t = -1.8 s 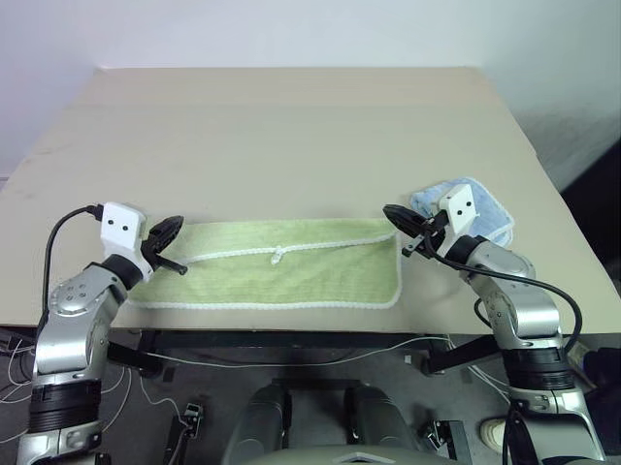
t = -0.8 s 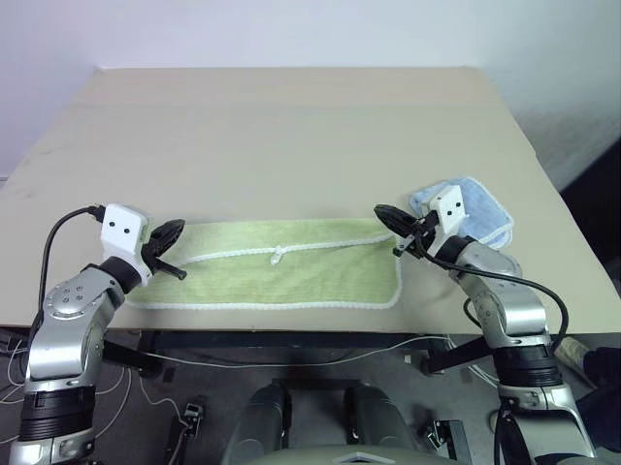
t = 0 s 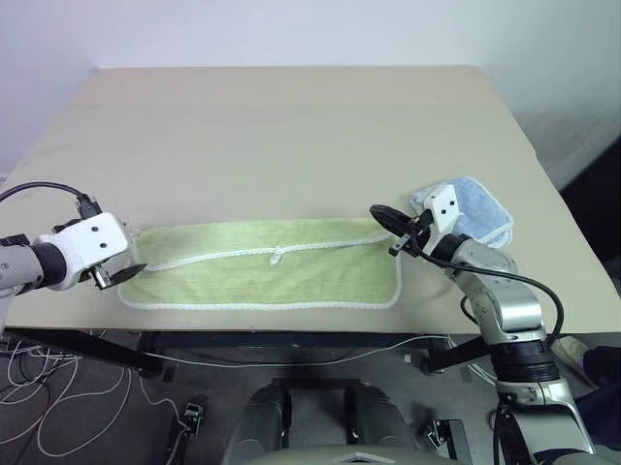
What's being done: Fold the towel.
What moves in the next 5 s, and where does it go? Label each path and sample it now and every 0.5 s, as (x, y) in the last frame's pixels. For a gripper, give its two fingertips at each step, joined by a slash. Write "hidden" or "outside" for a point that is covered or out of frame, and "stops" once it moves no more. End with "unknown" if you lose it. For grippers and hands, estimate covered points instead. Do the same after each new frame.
green towel with white trim: (265, 264) (265, 264) (265, 264) (265, 264) (265, 264) (265, 264) (265, 264) (265, 264) (266, 240) (273, 135) (280, 188)
left gripper: (124, 232)/(147, 264) (126, 230)/(133, 279) (140, 239)/(143, 284) (146, 252)/(147, 256) (149, 250)/(151, 253) (152, 248)/(154, 251) (154, 247)/(156, 250) (155, 247)/(157, 250) (124, 180)/(126, 184) (94, 88)/(97, 92) (102, 192)/(104, 197)
right gripper: (372, 205)/(370, 208) (367, 201)/(365, 203) (369, 201)/(367, 204) (368, 201)/(366, 203) (377, 209)/(376, 224) (387, 217)/(385, 244) (388, 216)/(387, 242) (385, 225)/(385, 234) (405, 181)/(406, 185) (443, 94)/(443, 98) (450, 190)/(450, 195)

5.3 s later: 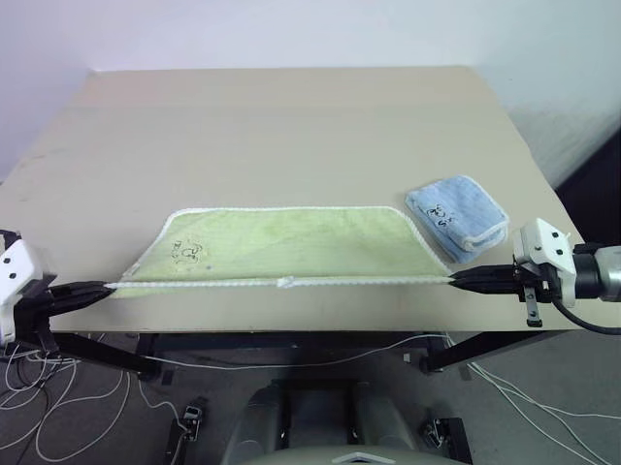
green towel with white trim: (283, 246) (284, 246) (284, 239) (280, 237) (280, 237) (282, 237) (277, 238) (283, 237) (296, 235) (293, 236) (273, 237)
left gripper: (113, 285)/(114, 289) (133, 257)/(134, 260) (151, 213)/(154, 217) (143, 203)/(157, 212) (104, 188)/(140, 200) (181, 204)/(208, 226) (231, 225)/(252, 248) (235, 232)/(256, 255) (240, 234)/(261, 257) (242, 234)/(264, 257) (245, 237)/(267, 259)
right gripper: (449, 277)/(449, 282) (434, 249)/(434, 255) (418, 213)/(416, 220) (420, 208)/(413, 226) (437, 202)/(413, 234) (403, 256)/(408, 264) (391, 227)/(397, 239) (400, 231)/(403, 236) (402, 223)/(404, 228) (364, 223)/(365, 226) (307, 241)/(308, 244)

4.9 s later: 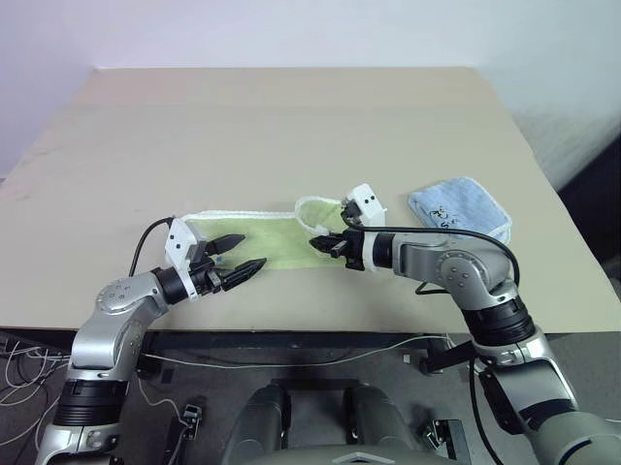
green towel with white trim: (274, 237) (273, 237) (272, 238) (271, 237) (270, 238) (270, 238) (269, 238) (271, 238) (273, 237) (260, 234) (227, 225)
left gripper: (245, 236)/(267, 259) (245, 237)/(267, 259) (246, 239)/(268, 261) (245, 240)/(267, 262) (244, 243)/(267, 265) (240, 244)/(263, 264) (224, 244)/(248, 259) (207, 240)/(221, 253) (191, 235)/(194, 246) (172, 229)/(171, 233) (137, 205)/(136, 209)
right gripper: (310, 240)/(310, 243) (296, 244)/(296, 247) (330, 218)/(314, 233) (358, 226)/(357, 229) (329, 226)/(328, 228) (296, 221)/(295, 224) (298, 218)/(297, 221) (310, 205)/(309, 208) (322, 192)/(320, 195) (332, 195)/(330, 199) (341, 200)/(339, 203)

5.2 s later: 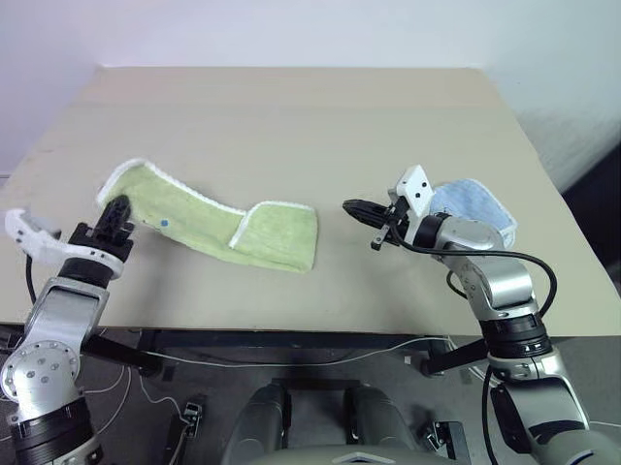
green towel with white trim: (213, 221) (247, 229) (269, 237) (269, 238) (270, 240) (270, 240) (269, 240) (275, 241) (285, 241) (279, 235) (224, 212)
left gripper: (123, 196)/(122, 200) (221, 220)/(222, 223) (288, 251)/(302, 262) (277, 250)/(286, 258) (267, 249)/(271, 254) (253, 244)/(253, 248) (234, 233)/(231, 240) (244, 235)/(240, 243) (264, 244)/(261, 249) (262, 242)/(260, 245) (207, 212)/(206, 215)
right gripper: (344, 201)/(343, 205) (351, 202)/(349, 205) (357, 202)/(355, 205) (332, 217)/(330, 220) (307, 232)/(305, 234) (299, 233)/(297, 236) (317, 216)/(315, 219) (321, 214)/(319, 216) (323, 213)/(321, 215) stops

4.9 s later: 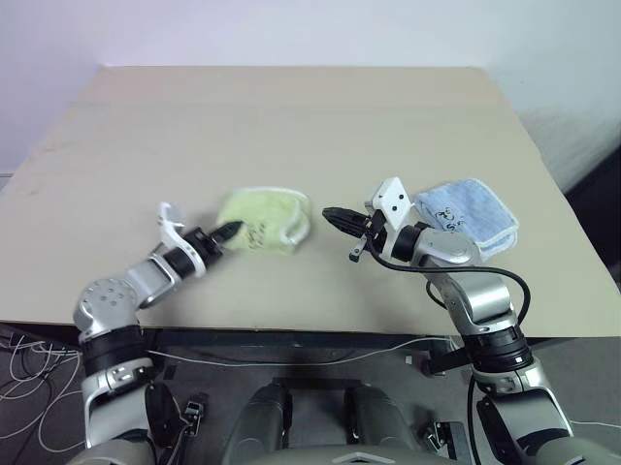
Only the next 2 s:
green towel with white trim: (262, 221) (71, 174) (67, 212) (63, 214) (60, 215)
left gripper: (243, 222)/(241, 225) (66, 171)/(65, 175) (62, 217)/(61, 221) (110, 210)/(131, 219) (183, 206)/(222, 220)
right gripper: (324, 209)/(322, 212) (325, 208)/(324, 211) (325, 209)/(323, 212) (332, 203)/(330, 206) (343, 199)/(342, 201)

